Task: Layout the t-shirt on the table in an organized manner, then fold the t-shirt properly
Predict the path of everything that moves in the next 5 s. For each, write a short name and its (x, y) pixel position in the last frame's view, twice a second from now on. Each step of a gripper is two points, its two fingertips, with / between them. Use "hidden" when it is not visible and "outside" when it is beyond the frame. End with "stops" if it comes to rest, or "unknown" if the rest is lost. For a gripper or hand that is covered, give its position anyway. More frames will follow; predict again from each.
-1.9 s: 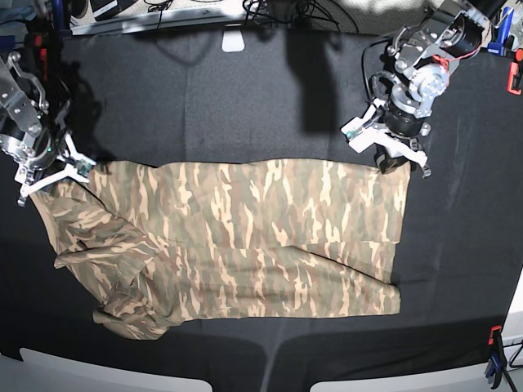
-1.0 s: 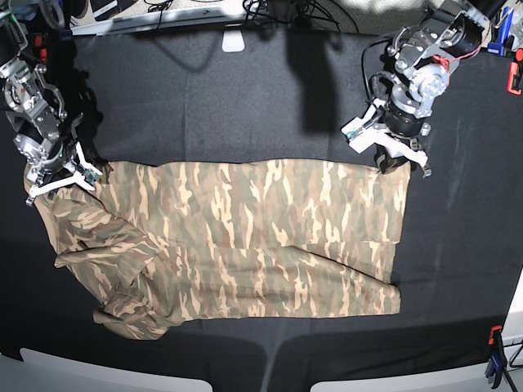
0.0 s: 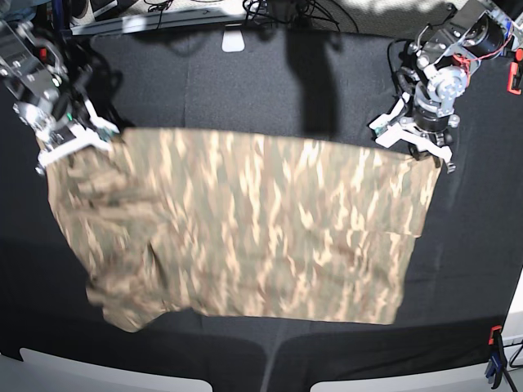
camouflage t-shirt: (229, 226) (234, 206) (234, 202) (233, 200) (232, 199) (232, 199) (233, 198) (238, 185) (239, 165) stops
robot's left gripper: (423, 158)/(423, 158) (438, 127)/(438, 127) (438, 105)/(438, 105) (410, 124)/(405, 111) (424, 129)/(421, 117) (424, 127)/(421, 115) (420, 120)/(420, 119) (435, 91)/(435, 90) (428, 65)/(428, 64) (427, 67)/(427, 66) (479, 76)/(472, 65)
robot's right gripper: (71, 139)/(71, 140) (73, 114)/(73, 115) (69, 106)/(69, 107) (69, 106)/(69, 108) (68, 108)/(68, 109) (67, 108)/(67, 110) (67, 108)/(67, 110) (70, 112)/(70, 113) (53, 91)/(53, 92) (55, 92)/(55, 93) (72, 88)/(69, 105)

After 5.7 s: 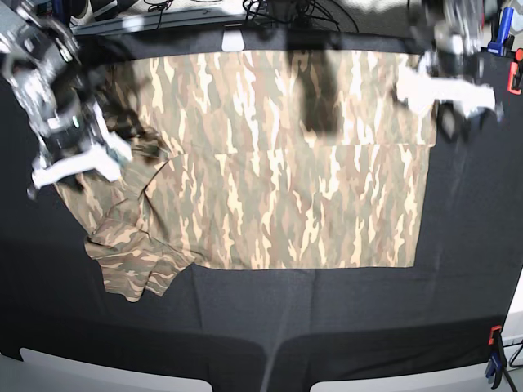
robot's left gripper: (466, 142)/(454, 131) (431, 243)/(414, 232) (429, 291)/(413, 283) (420, 276)/(406, 276) (434, 279)/(421, 282) (426, 256)/(414, 260) (409, 260)/(396, 262) (402, 261)/(394, 263) (405, 268)/(398, 269) (400, 267)/(400, 267) (400, 266)/(400, 266)
robot's right gripper: (89, 176)/(78, 191) (142, 198)/(127, 206) (145, 235)/(128, 237) (158, 235)/(142, 240) (160, 227)/(145, 232) (172, 223)/(157, 229) (172, 223)/(156, 229) (171, 223)/(156, 229) (170, 237)/(154, 243) (116, 273)/(101, 274) (84, 278)/(71, 275)

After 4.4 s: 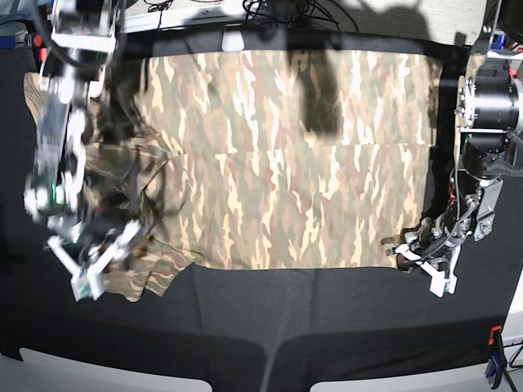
robot's left gripper: (400, 267)/(400, 267) (400, 267)/(400, 267) (400, 266)/(400, 266) (400, 266)/(400, 266) (398, 260)/(398, 260) (385, 264)/(385, 264) (381, 252)/(380, 252) stops
robot's right gripper: (126, 265)/(109, 267) (95, 285)/(82, 283) (93, 260)/(82, 255) (105, 255)/(105, 255) (121, 275)/(121, 275) (119, 267)/(119, 267) (107, 274)/(107, 274) (116, 280)/(98, 280) (138, 272)/(120, 272) (131, 260)/(121, 260) (133, 254)/(132, 254)

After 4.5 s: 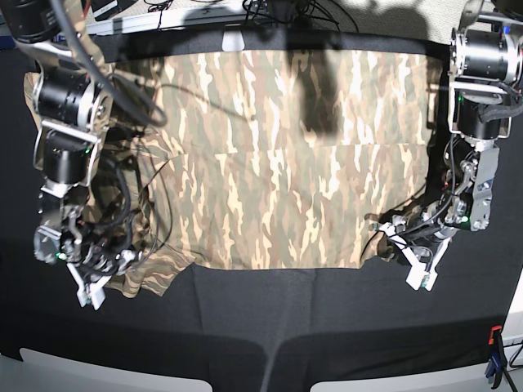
camouflage t-shirt: (236, 163) (236, 162) (236, 162) (236, 159) (234, 151) (232, 143) (233, 139) stops
robot's left gripper: (381, 252)/(380, 252) (381, 252)/(380, 252) (381, 250)/(380, 249) (386, 248)/(385, 248) (408, 225)/(407, 225) (414, 200)/(414, 200) (412, 202)/(411, 202) (405, 204)/(405, 204) stops
robot's right gripper: (131, 260)/(121, 260) (133, 254)/(132, 254) (129, 238)/(128, 238) (108, 212)/(107, 212) (91, 214)/(91, 214) (85, 212)/(85, 212) (98, 190)/(76, 202) (121, 209)/(100, 222) (62, 245)/(44, 237) (88, 237)/(76, 228) (98, 231)/(97, 231)

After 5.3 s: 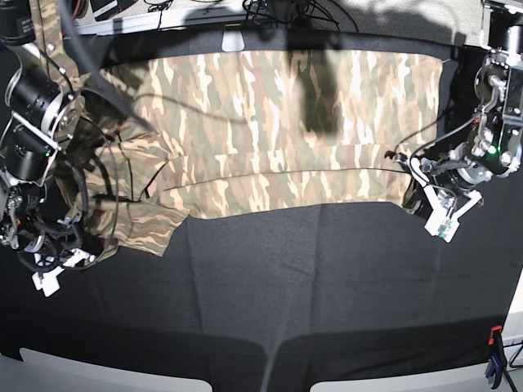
robot's right gripper: (98, 254)/(97, 253) (93, 249)/(90, 249) (98, 254)/(97, 254) (82, 249)/(72, 245) (74, 293)/(64, 288) (113, 273)/(100, 269) (74, 276)/(62, 271) (62, 277)/(50, 270) (79, 262)/(68, 255) (78, 260)/(67, 253) (98, 263)/(86, 256)

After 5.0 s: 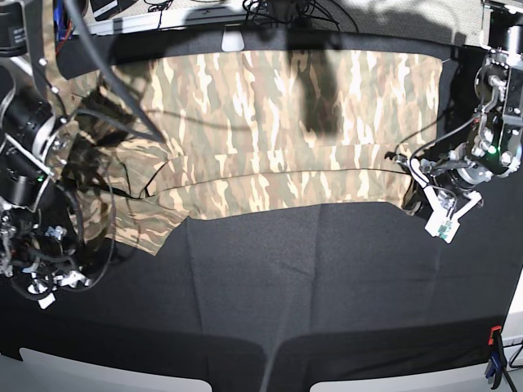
camouflage t-shirt: (233, 139) (233, 139) (233, 139) (233, 139) (233, 140) (234, 138) (236, 136) (237, 134) (236, 133) (234, 131) (231, 128)
robot's left gripper: (405, 207)/(404, 207) (405, 207)/(404, 207) (405, 207)/(404, 207) (405, 207)/(404, 207) (405, 207)/(404, 207) (405, 207)/(404, 207) (405, 207)/(404, 207) (403, 211)/(402, 211) (404, 192)/(403, 191) (377, 158)/(376, 157) (404, 146)/(404, 146)
robot's right gripper: (98, 264)/(87, 257) (90, 256)/(90, 256) (106, 270)/(106, 270) (131, 229)/(131, 229) (134, 274)/(134, 274) (159, 220)/(159, 220) (150, 130)/(150, 130) (70, 136)/(70, 136) (42, 137)/(42, 137) (42, 137)/(42, 137) (36, 136)/(36, 136)

